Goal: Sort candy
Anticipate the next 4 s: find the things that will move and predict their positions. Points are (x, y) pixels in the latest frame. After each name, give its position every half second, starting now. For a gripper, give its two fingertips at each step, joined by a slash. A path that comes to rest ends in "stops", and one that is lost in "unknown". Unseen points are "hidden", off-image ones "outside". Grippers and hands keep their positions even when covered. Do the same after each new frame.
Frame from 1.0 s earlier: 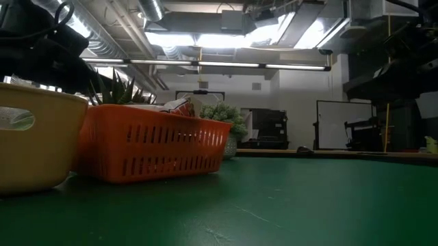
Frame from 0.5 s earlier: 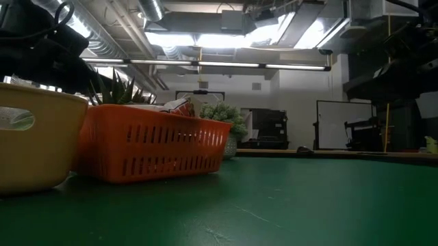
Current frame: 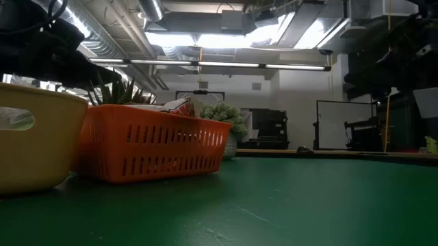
robot's left gripper: (120, 77)/(120, 77) (118, 63)/(118, 63) (115, 59)/(115, 59) (110, 54)/(110, 54) stops
robot's right gripper: (347, 74)/(347, 74) (340, 65)/(340, 66) (341, 60)/(341, 60) (341, 60)/(341, 60) (341, 60)/(341, 60) (341, 60)/(341, 60) (341, 59)/(341, 60) (346, 56)/(346, 56) (346, 56)/(346, 56)

